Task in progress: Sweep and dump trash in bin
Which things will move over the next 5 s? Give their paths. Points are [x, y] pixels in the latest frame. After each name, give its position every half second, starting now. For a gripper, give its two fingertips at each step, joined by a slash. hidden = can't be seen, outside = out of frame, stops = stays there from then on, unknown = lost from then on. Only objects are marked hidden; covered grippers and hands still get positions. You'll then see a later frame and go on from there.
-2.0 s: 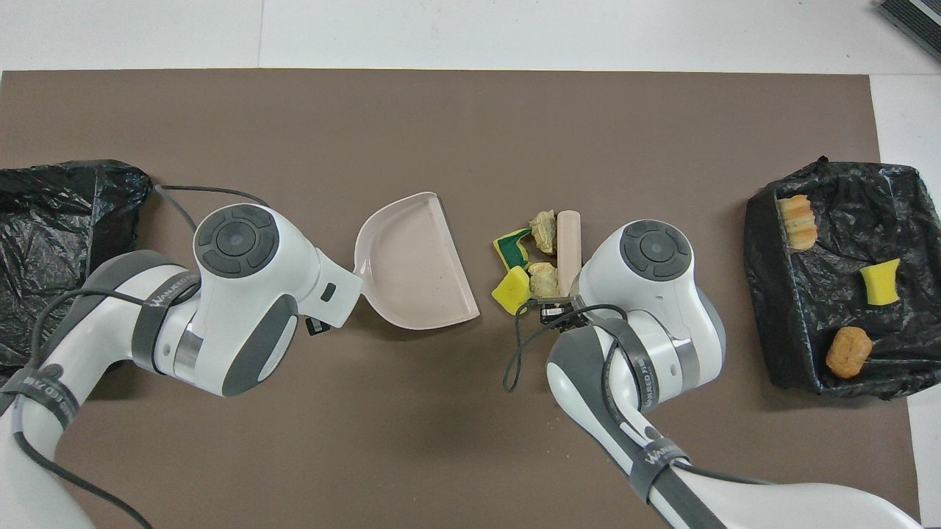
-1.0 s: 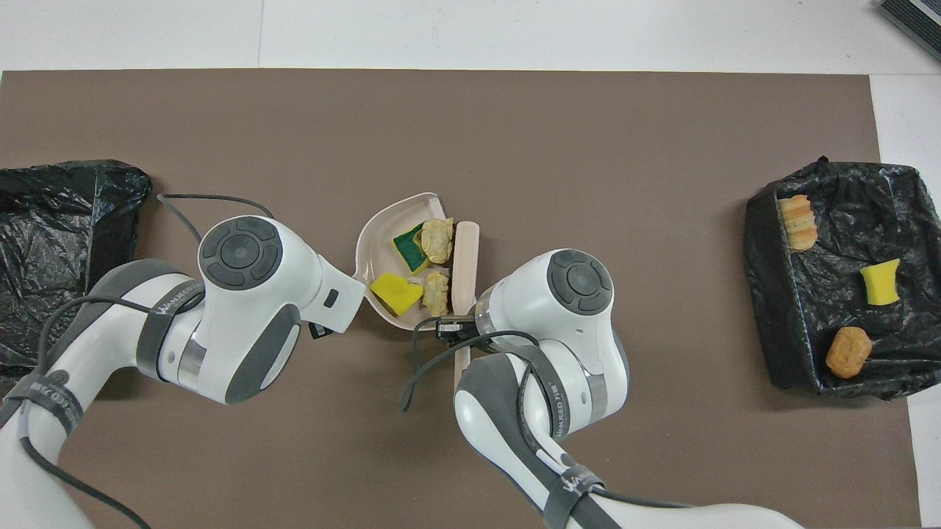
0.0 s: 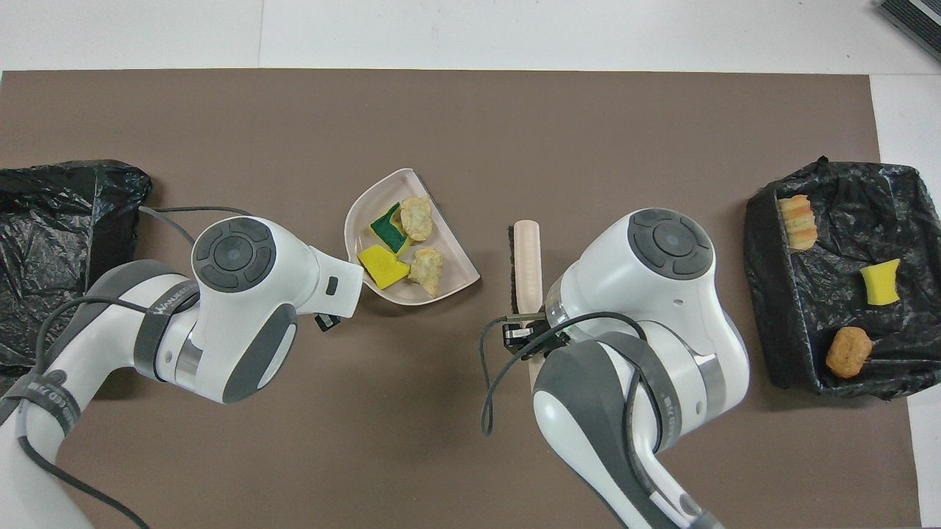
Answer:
beige dustpan: [394, 248] [391, 244] [283, 178] [180, 199] [95, 212] [18, 245] [2, 263] [1, 295] [0, 299] [2, 188] hidden
beige hand brush: [529, 309] [532, 314] [470, 434] [472, 446] stops
green and yellow sponge piece: [390, 228] [387, 225] [276, 160] [178, 180] [96, 196] hidden hidden hidden hidden [9, 221] [24, 201]
yellow sponge piece: [384, 266] [381, 262] [280, 203] [171, 225] [86, 242] hidden hidden hidden hidden hidden [4, 260]
golden pastry piece: [416, 219] [413, 213] [295, 138] [202, 160] [122, 173] [21, 207] hidden hidden [41, 237] stops
golden pastry piece: [426, 269] [423, 263] [329, 184] [226, 210] [144, 228] [34, 253] [7, 262] hidden [60, 264] stops
robot's left gripper: [326, 298]/[316, 282] [304, 277]/[290, 262] [227, 251]/[210, 238] [100, 268]/[85, 253] outside outside outside outside outside outside outside
robot's right gripper: [541, 355]/[525, 355] [528, 416]/[511, 418] [483, 484]/[467, 486] [484, 495]/[466, 496] [508, 458]/[447, 459] [575, 375]/[509, 383] [681, 299]/[614, 320] [795, 262]/[723, 285] [893, 252]/[814, 264] outside/[871, 258] outside/[869, 268]

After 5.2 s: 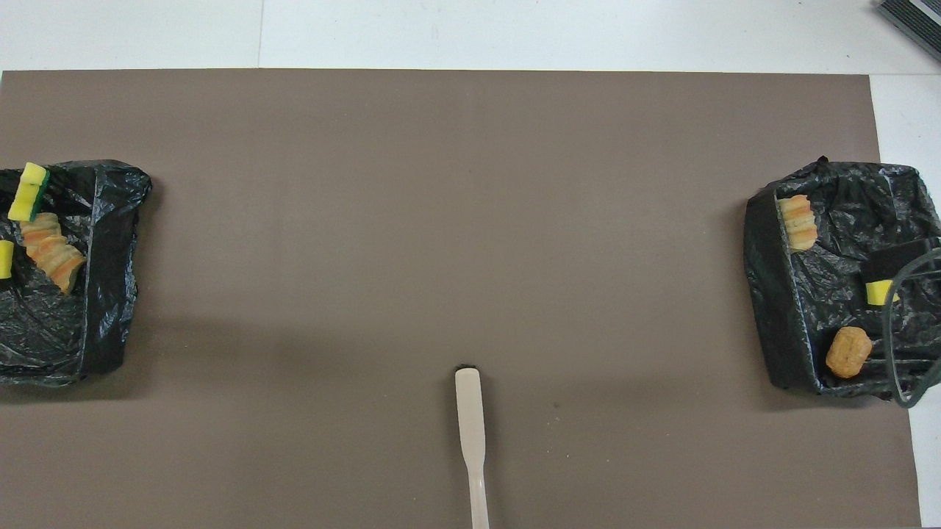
beige dustpan: hidden hidden [54, 194] [148, 190] [363, 179] [449, 189] [483, 204] [484, 220] [481, 231] stops
robot's left gripper: outside outside outside [150, 273]/[125, 261] [355, 274]/[332, 268] [459, 265]/[438, 263] [483, 288]/[464, 286] [485, 298]/[466, 298] [503, 286]/[463, 293] [487, 262]/[432, 277] [384, 258]/[325, 271]
robot's right gripper: outside/[870, 273] outside/[895, 278] outside/[889, 277] [938, 263]/[851, 271] [932, 260]/[846, 262] [916, 247]/[833, 250] stops

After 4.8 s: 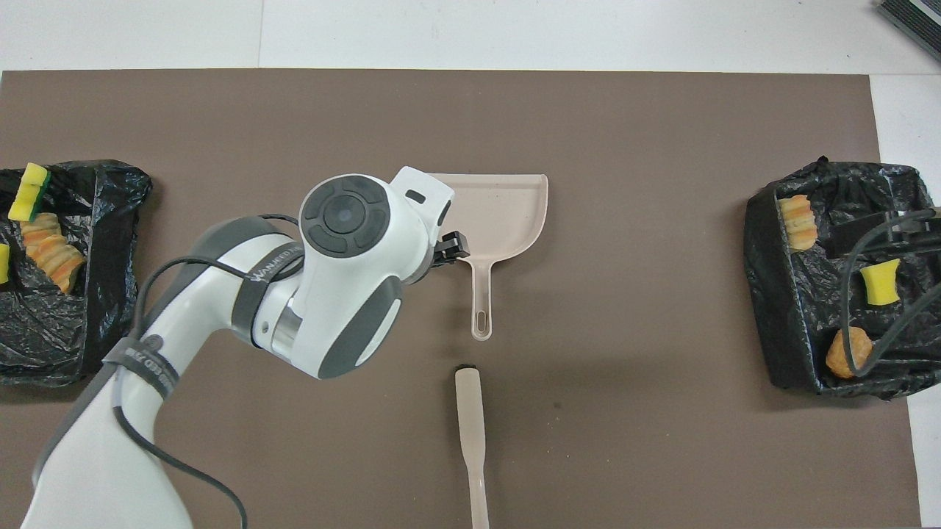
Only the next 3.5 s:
robot's left gripper: [444, 256]/[388, 273] [317, 256]/[256, 264] [221, 260]/[155, 260] [180, 257]/[107, 258] [107, 268]/[19, 271] [91, 298]/outside [83, 306]/outside [83, 302]/outside

